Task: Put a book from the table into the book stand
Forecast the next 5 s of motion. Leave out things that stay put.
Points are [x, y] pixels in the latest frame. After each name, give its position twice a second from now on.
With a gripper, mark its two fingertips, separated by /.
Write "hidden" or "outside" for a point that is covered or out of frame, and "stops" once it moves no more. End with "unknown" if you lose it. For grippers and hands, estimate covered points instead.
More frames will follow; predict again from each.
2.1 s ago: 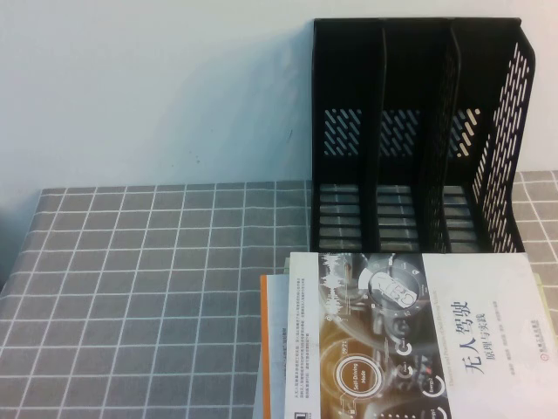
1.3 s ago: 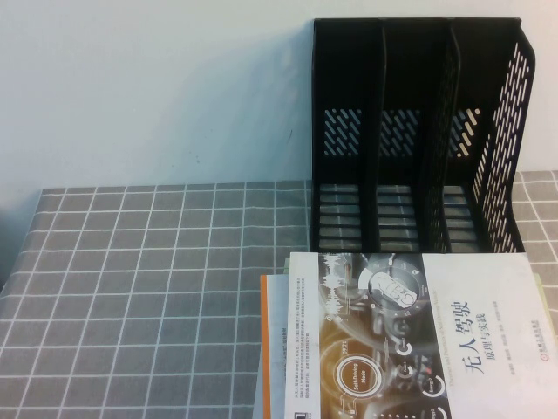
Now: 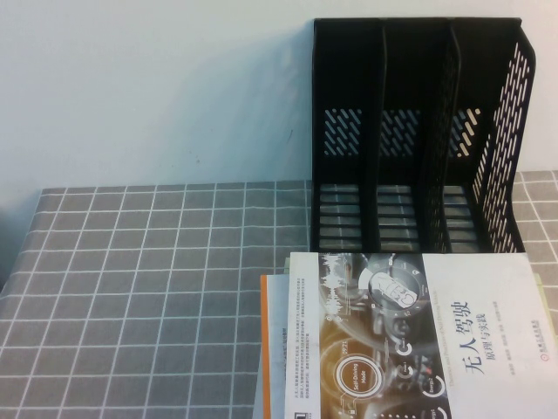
white book with brown dashboard cover picture: [418, 338] [418, 338] [418, 338] [418, 338] [417, 338] [407, 337] [397, 337] [385, 337] [366, 337] [348, 336] [338, 335]
left gripper: outside outside outside outside [164, 340]/[161, 348] [185, 328]/[181, 336] [205, 316]/[200, 323] [222, 304]/[217, 311] [225, 294]/[220, 300] [228, 284]/[223, 290] [178, 251]/[174, 256]
right gripper: outside outside outside outside outside outside outside [521, 328]/[522, 335] [500, 331]/[502, 338] [480, 334]/[481, 341] [469, 329]/[471, 336]

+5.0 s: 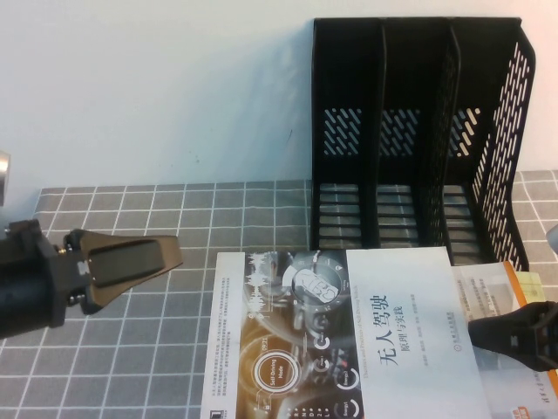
white book with brown dashboard cover picture: [338, 335] [338, 335] [338, 335] [338, 335] [331, 334] [308, 336] [302, 337] [272, 290] [268, 230] [270, 167] [274, 117]
left gripper: [178, 251]/[174, 256] [194, 226]/[180, 255] [204, 300]/[185, 327] [230, 310]/[212, 344] [244, 300]/[221, 330] [242, 310]/[230, 318] [240, 309]/[228, 317] [215, 248]/[205, 256] [219, 185]/[208, 195] [229, 122]/[218, 132] [240, 72]/[227, 82]
right gripper: [469, 329]/[471, 336] [469, 329]/[471, 336] [468, 329]/[470, 336] [468, 329]/[470, 336] [462, 329]/[464, 336] [439, 335]/[439, 342] [438, 337]/[439, 344] [440, 343]/[441, 350] [455, 338]/[456, 345] [472, 330]/[474, 337] [483, 345]/[485, 353]

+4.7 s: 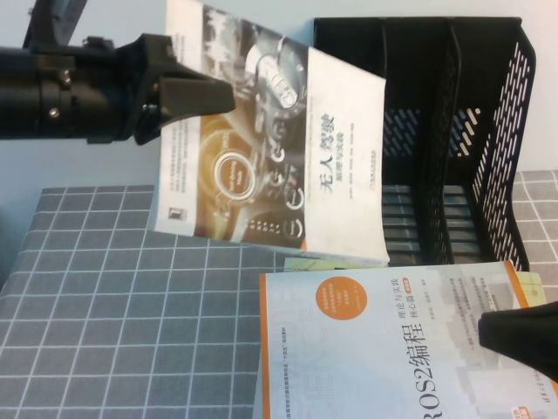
white book with brown dashboard cover picture: [271, 141] [276, 100] [290, 102] [306, 143] [307, 145] [313, 146] [318, 153] [332, 159] [357, 151] stops
left gripper: [234, 97]/[221, 107] [243, 55]/[231, 65] [267, 54]/[253, 63] [295, 95]/[277, 101] [297, 102]/[279, 108] [304, 106]/[285, 111] [312, 98]/[289, 106] [319, 84]/[291, 96] outside outside outside
right gripper: [480, 326]/[481, 334] [486, 357]/[488, 365] [491, 379]/[492, 387] [491, 392]/[493, 400] [490, 404]/[492, 411] [491, 405]/[492, 412] [491, 405]/[493, 413] [498, 391]/[500, 399] [513, 361]/[514, 368] outside outside

